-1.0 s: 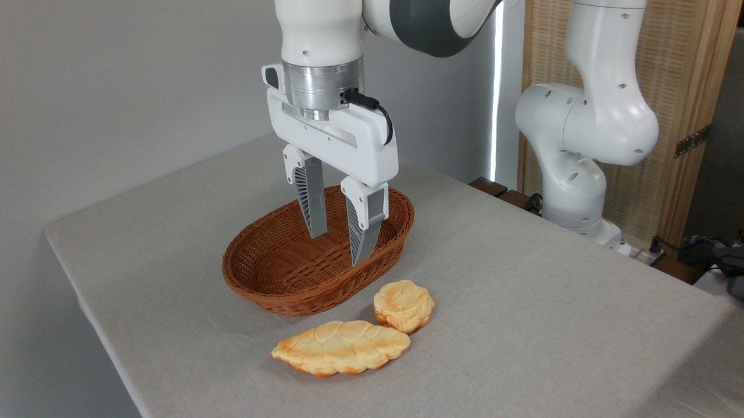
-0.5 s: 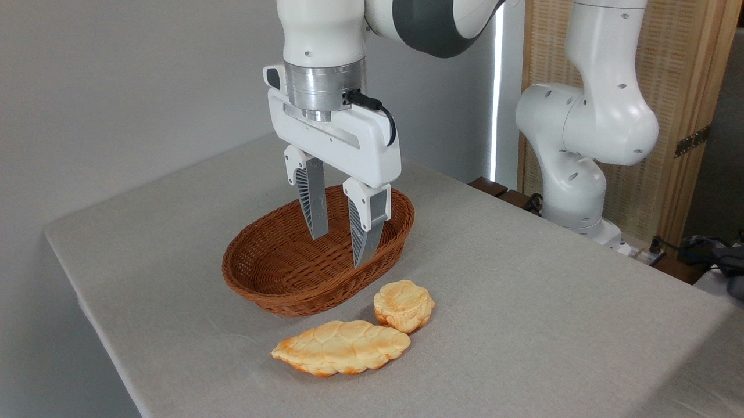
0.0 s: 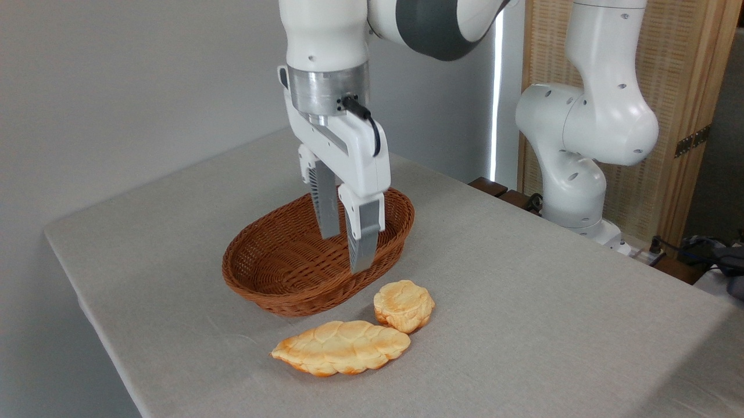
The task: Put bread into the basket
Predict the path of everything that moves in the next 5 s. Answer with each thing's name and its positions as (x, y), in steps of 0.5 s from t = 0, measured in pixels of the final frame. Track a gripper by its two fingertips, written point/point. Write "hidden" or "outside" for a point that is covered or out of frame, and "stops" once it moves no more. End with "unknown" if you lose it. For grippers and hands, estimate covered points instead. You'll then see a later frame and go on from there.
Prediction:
long oval bread: (342, 347) (342, 347) (342, 347) (342, 347) (339, 347) (339, 348) (330, 345) (320, 343) (295, 301) (274, 243) (275, 229)
robot gripper with gray fingers: (330, 237)/(360, 271) (369, 285)/(388, 329) (365, 322)/(380, 370) (352, 319)/(365, 368) (348, 325)/(358, 373) (346, 331)/(356, 369) (337, 328)/(348, 362) (328, 325)/(340, 356) (300, 281)/(318, 308) (275, 225)/(296, 248) (271, 207)/(294, 231)

